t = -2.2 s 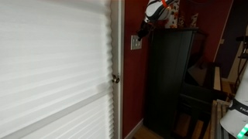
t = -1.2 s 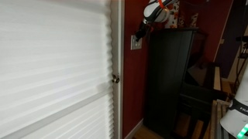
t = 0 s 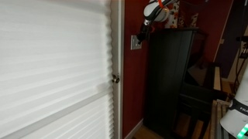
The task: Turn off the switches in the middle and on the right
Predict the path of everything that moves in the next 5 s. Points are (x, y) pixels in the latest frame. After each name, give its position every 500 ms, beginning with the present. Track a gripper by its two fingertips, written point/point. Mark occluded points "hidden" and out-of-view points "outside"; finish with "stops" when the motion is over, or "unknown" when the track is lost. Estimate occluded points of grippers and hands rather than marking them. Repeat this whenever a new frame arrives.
gripper: (139, 44)/(139, 44) (138, 46)/(138, 46) (137, 46)/(137, 46) (138, 46)/(137, 46) (140, 45)/(140, 45) (142, 44)/(142, 44) (142, 45)/(142, 45) (141, 46)/(140, 46) (145, 48)/(144, 48) (148, 41)/(143, 41) (151, 33)/(146, 33)

